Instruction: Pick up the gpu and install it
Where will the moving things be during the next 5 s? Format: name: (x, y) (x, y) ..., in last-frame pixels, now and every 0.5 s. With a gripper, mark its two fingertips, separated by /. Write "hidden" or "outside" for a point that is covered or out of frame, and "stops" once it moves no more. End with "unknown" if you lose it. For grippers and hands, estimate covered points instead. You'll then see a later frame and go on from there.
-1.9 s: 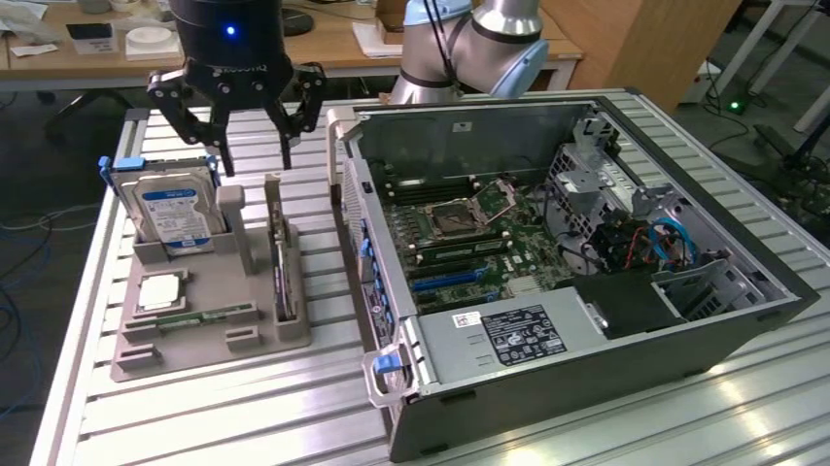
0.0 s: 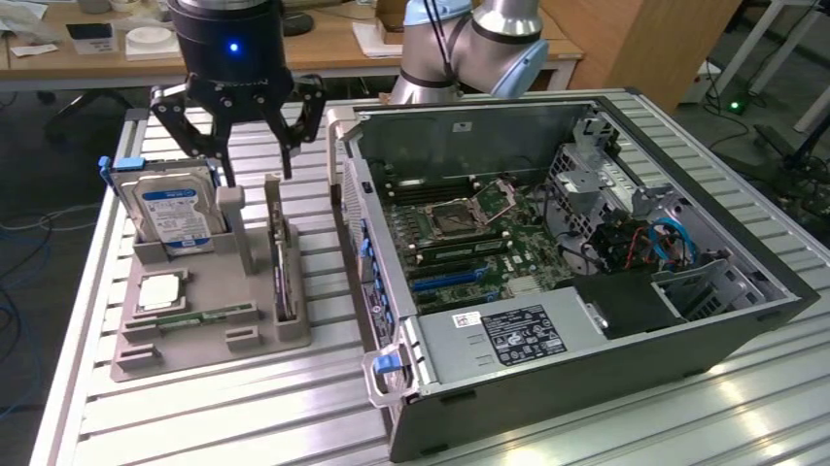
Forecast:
gripper: (284, 175)/(234, 182) (284, 177)/(234, 184) (284, 180)/(234, 187) (284, 183)/(234, 190) (284, 186)/(234, 193) (284, 188)/(234, 195) (284, 190)/(235, 197) (284, 193)/(235, 200) (284, 196)/(235, 204) (284, 199)/(235, 207) (285, 204)/(236, 212)

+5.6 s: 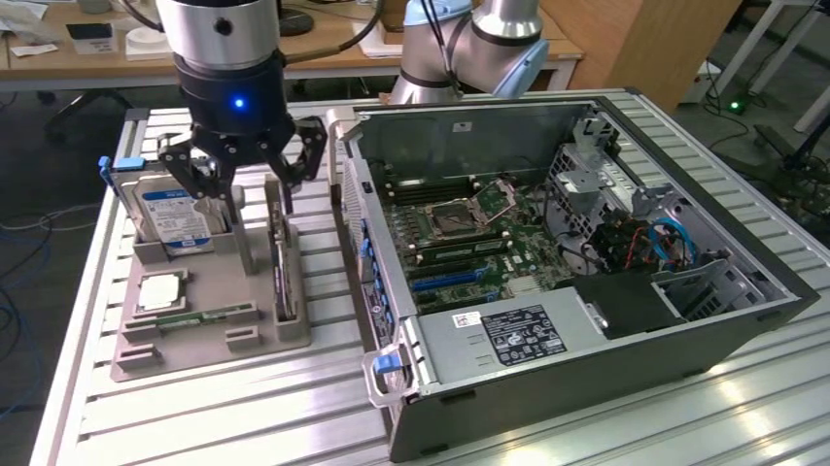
gripper: (286, 210)/(237, 218) (286, 215)/(238, 224) (287, 220)/(239, 229) (288, 224)/(240, 233) (290, 226)/(242, 234) (292, 229)/(245, 237) (294, 234)/(248, 242) (295, 239)/(249, 248) (295, 243)/(250, 252) stops

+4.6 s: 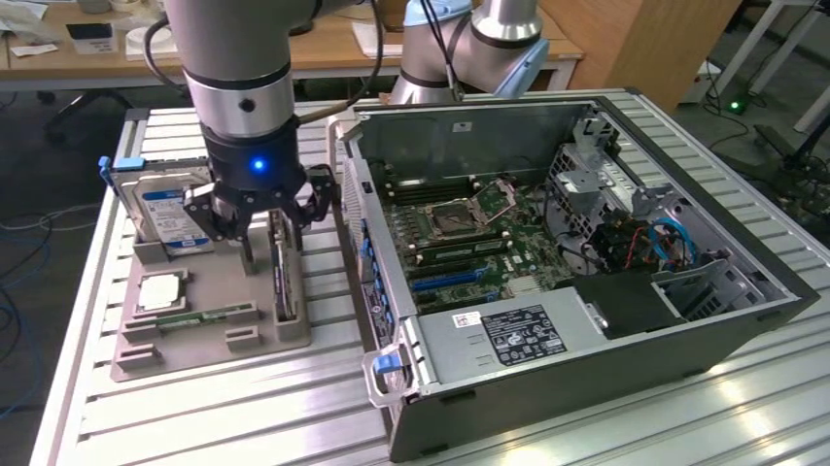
gripper: (296, 246)/(251, 255) (296, 248)/(251, 256) (296, 250)/(252, 259) (297, 252)/(252, 260) (297, 254)/(253, 263) (297, 256)/(254, 265) (297, 258)/(254, 267) stops

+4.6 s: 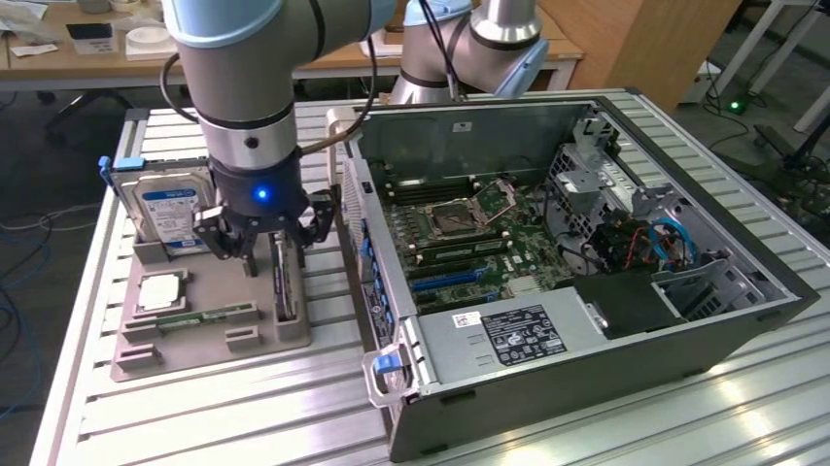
gripper: (298, 263)/(256, 271) (298, 262)/(256, 270) (298, 262)/(257, 269) (299, 267)/(258, 274) (299, 269)/(258, 275) (299, 270)/(259, 275) (299, 271)/(259, 276) (296, 272)/(262, 276) (292, 273)/(267, 276) stops

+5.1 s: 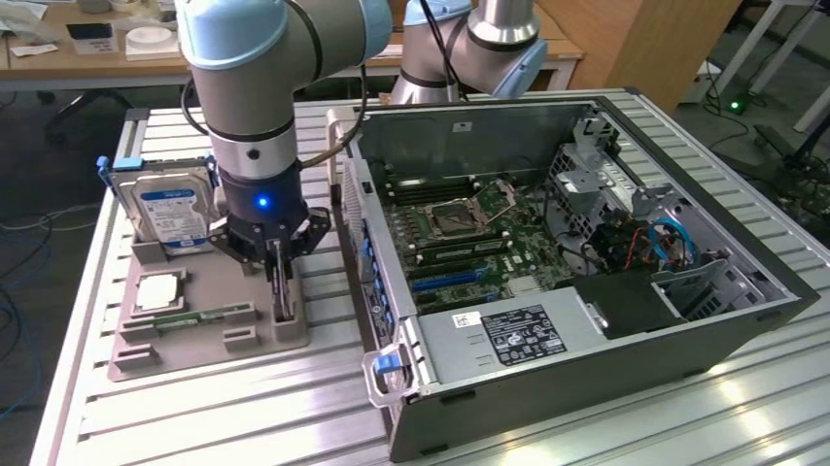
graphics card: (278, 259) (278, 259) (275, 250) (272, 238) (270, 226) (268, 214) (266, 202) (263, 190) (261, 179) (258, 167) (256, 155)
gripper: (287, 274)/(272, 276) (287, 274)/(272, 276) (285, 266)/(270, 267) (283, 254)/(267, 256) (281, 242)/(265, 244) (278, 229)/(262, 230) (276, 215)/(259, 217) (274, 204)/(257, 205) (272, 193)/(254, 195) (271, 182)/(252, 183) (269, 170)/(250, 171)

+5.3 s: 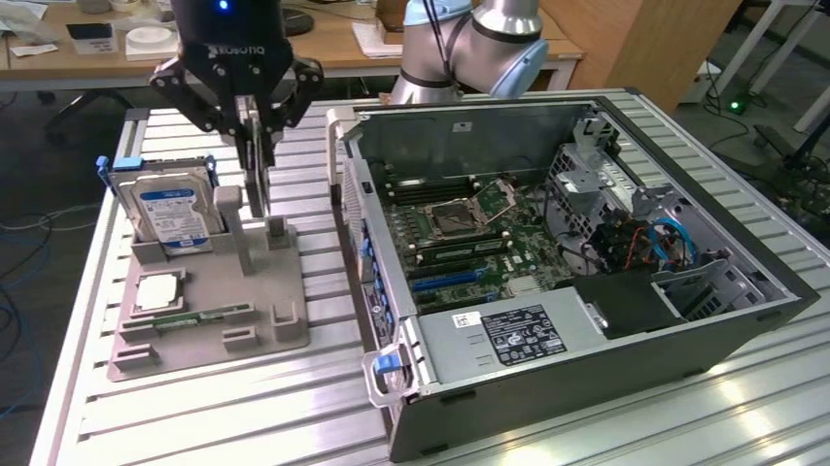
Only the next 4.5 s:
graphics card: (254, 148) (251, 135) (249, 127) (255, 127) (263, 126) (271, 126) (277, 125) (283, 125) (289, 125) (295, 124)
gripper: (267, 163)/(248, 164) (265, 149)/(245, 150) (264, 143)/(244, 144) (269, 142)/(249, 143) (276, 142)/(256, 143) (282, 141)/(263, 142) (287, 141)/(267, 142) (293, 141)/(274, 142) (298, 140)/(279, 141) (303, 140)/(284, 141)

